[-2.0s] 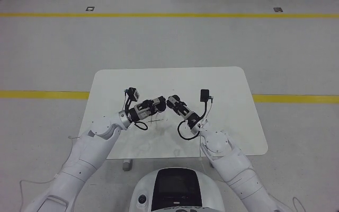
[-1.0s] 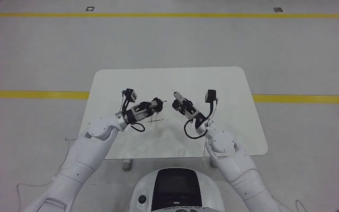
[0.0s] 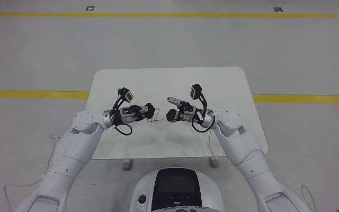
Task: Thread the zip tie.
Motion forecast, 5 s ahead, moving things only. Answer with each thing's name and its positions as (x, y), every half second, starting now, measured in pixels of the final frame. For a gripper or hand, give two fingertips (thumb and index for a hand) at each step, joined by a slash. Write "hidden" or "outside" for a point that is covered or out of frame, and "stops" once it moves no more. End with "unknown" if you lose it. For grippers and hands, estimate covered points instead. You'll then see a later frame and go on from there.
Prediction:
black zip tie: (150, 110) (148, 118) (148, 118) (148, 118) (148, 118) (149, 118) (150, 119) (152, 117) (154, 112) stops
robot's left gripper: (154, 109)/(154, 109) (152, 117)/(152, 117) (152, 116)/(152, 116) (152, 116)/(152, 116) (152, 116)/(152, 116) (152, 116)/(152, 116) (153, 119)/(151, 114) (151, 123)/(146, 110) (152, 124)/(148, 110) (155, 124)/(147, 109) (156, 123)/(147, 108)
robot's right gripper: (169, 98)/(167, 116) (172, 93)/(164, 116) (167, 102)/(161, 118) (161, 110)/(159, 118) (158, 113)/(157, 118) (156, 116)/(156, 116) (157, 116)/(157, 116) (157, 114)/(157, 115) (160, 109)/(160, 109) (159, 108)/(159, 109) (159, 111)/(159, 111)

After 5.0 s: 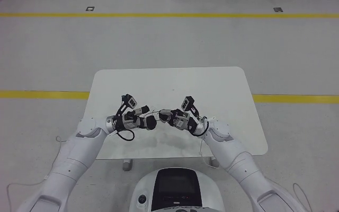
black zip tie: (151, 113) (153, 117) (154, 117) (153, 118) (153, 118) (152, 118) (152, 118) (151, 118) (150, 118) (150, 119) (125, 107)
robot's left gripper: (156, 123)/(147, 108) (156, 122)/(150, 110) (156, 120)/(152, 110) (157, 118)/(154, 111) (157, 118)/(155, 111) (158, 118)/(157, 114) (158, 118)/(158, 116) (158, 117)/(158, 117) (157, 117)/(157, 117) (157, 118)/(157, 118) (131, 104)/(131, 104)
robot's right gripper: (159, 111)/(159, 111) (160, 117)/(160, 117) (162, 118)/(162, 119) (160, 118)/(160, 119) (162, 117)/(162, 117) (160, 118)/(160, 118) (159, 118)/(159, 118) (159, 118)/(159, 118) (167, 107)/(164, 119) (172, 103)/(166, 124) (172, 103)/(166, 124)

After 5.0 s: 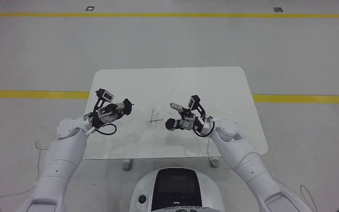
black zip tie: (125, 107) (114, 99) (110, 96) stops
black zip tie: (156, 120) (156, 120) (156, 120) (156, 120) (156, 120) (156, 120) (156, 120) (156, 120) (160, 120) (165, 120) (168, 121)
black zip tie: (155, 121) (155, 121) (155, 121) (155, 121) (155, 121) (155, 121) (155, 121) (155, 121) (158, 122) (162, 123) (165, 124)
robot's left gripper: (131, 104)/(131, 104) (124, 96)/(124, 96) (114, 91)/(114, 91) stops
robot's right gripper: (172, 103)/(166, 124) (172, 103)/(166, 124) (158, 102)/(160, 121) (145, 100)/(161, 115) (141, 103)/(161, 113) (137, 105)/(158, 112) (149, 110)/(149, 110) (151, 113)/(151, 113) (157, 117)/(157, 117) (166, 118)/(166, 118) (164, 120)/(164, 120)

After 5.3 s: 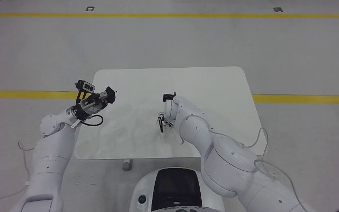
robot's right gripper: (168, 122)/(168, 122) (173, 122)/(173, 122) (166, 122)/(170, 122) (164, 123)/(169, 123) (163, 122)/(168, 121) (163, 122)/(167, 122) (166, 123)/(166, 123) (165, 119)/(165, 119) (162, 116)/(163, 116) (160, 114)/(161, 114) (160, 113)/(161, 113)

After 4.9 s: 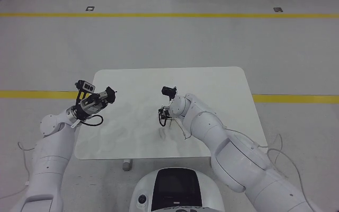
black zip tie: (109, 95) (109, 95) (109, 95) (109, 95) (111, 96) (123, 102) (129, 105) (134, 107) (135, 107) stops
black zip tie: (160, 112) (159, 109) (156, 100) (155, 86) (154, 83) (155, 85) (154, 88) (154, 89) (152, 92) (151, 94) (149, 95)
robot's left gripper: (114, 91)/(114, 91) (114, 91)/(114, 91) (114, 91)/(114, 91) (114, 91)/(114, 91) (116, 92)/(116, 92) (130, 97)/(130, 97) (135, 102)/(135, 102) (140, 103)/(140, 103) (142, 103)/(141, 103) stops
robot's right gripper: (160, 114)/(160, 114) (159, 110)/(159, 110) (155, 104)/(155, 104) (154, 85)/(154, 85) (153, 83)/(153, 83) (154, 88)/(154, 88) (155, 87)/(155, 87) (153, 88)/(154, 88) (151, 94)/(151, 94) (149, 95)/(149, 95) (148, 95)/(148, 95)

